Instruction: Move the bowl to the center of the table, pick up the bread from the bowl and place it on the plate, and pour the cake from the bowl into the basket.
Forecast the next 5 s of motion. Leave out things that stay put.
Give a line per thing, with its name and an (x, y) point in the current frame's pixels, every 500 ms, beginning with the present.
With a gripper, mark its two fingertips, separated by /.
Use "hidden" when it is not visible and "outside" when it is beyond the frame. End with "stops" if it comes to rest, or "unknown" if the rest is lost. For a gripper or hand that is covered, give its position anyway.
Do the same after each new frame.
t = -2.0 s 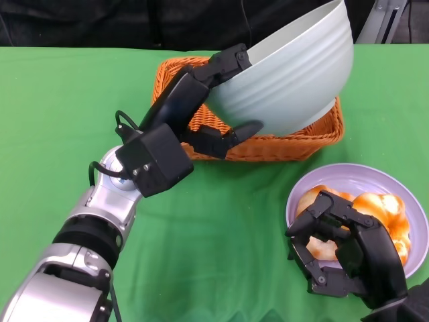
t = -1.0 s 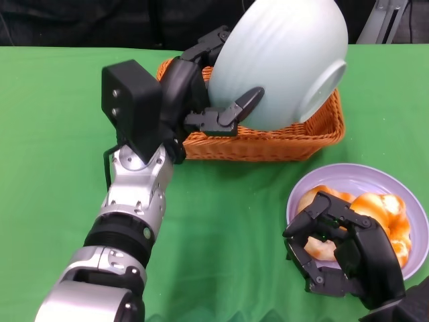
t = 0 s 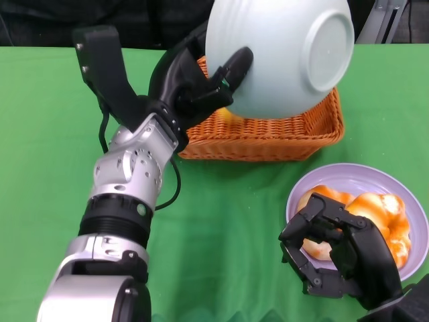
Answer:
large pale blue bowl: (280, 48) (268, 44) (262, 45) (261, 45) (260, 43) (262, 39) (268, 33) (259, 36) (225, 57) (182, 84) (139, 112)
yellow striped cake slice: (231, 111) (248, 123) (252, 128) stops
left black three-fingered gripper: (249, 50)/(238, 30) (238, 35)/(225, 25) (232, 30)/(218, 25) (229, 28)/(216, 25) (227, 23)/(214, 23) (230, 28)/(217, 20) (242, 44)/(227, 18) (233, 78)/(219, 35) (204, 121)/(193, 81) (170, 164)/(163, 138) (136, 207)/(133, 195)
right black three-fingered gripper: (284, 245)/(281, 238) (283, 244)/(280, 238) (283, 244)/(279, 238) (283, 244)/(278, 238) (282, 245)/(278, 239) (281, 244)/(277, 238) (281, 243)/(277, 237) (282, 242)/(278, 235) (284, 239)/(280, 232) (288, 234)/(284, 228) (292, 230)/(288, 223)

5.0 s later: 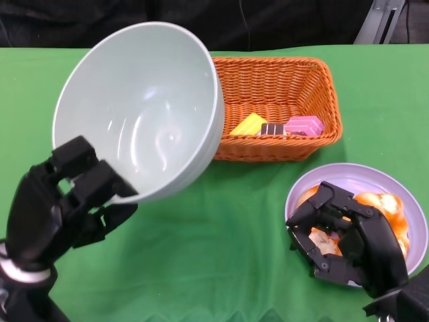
large pale blue bowl: (139, 112) (137, 144) (143, 176) (152, 207) (155, 224) (152, 230) (152, 234) (154, 230) (157, 226) (161, 223) (166, 220)
left black three-fingered gripper: (136, 207)/(133, 195) (133, 235)/(131, 226) (135, 261)/(135, 255) (134, 284)/(136, 277) (131, 297)/(135, 291) (130, 305)/(136, 299) (129, 314)/(140, 295) (129, 318)/(150, 268) (129, 321)/(159, 242) (123, 290)/(157, 222) (116, 249)/(152, 203)
right black three-fingered gripper: (292, 230)/(288, 223) (295, 232)/(291, 225) (299, 233)/(295, 226) (301, 235)/(298, 228) stops

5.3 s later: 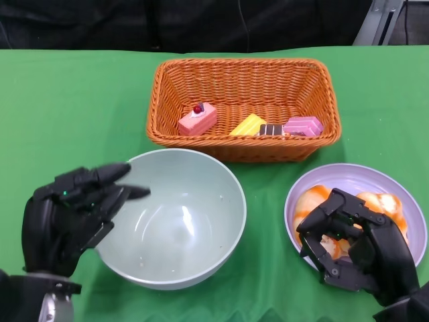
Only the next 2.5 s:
left black three-fingered gripper: (112, 225)/(149, 192) (124, 228)/(149, 217) (137, 232)/(148, 243) (147, 229)/(153, 249) (153, 228)/(160, 248) (157, 230)/(163, 249)
right black three-fingered gripper: (302, 237)/(298, 230) (303, 239)/(300, 232) (305, 242)/(302, 235) (299, 237)/(296, 229) (292, 238)/(289, 230) (289, 241)/(287, 233)

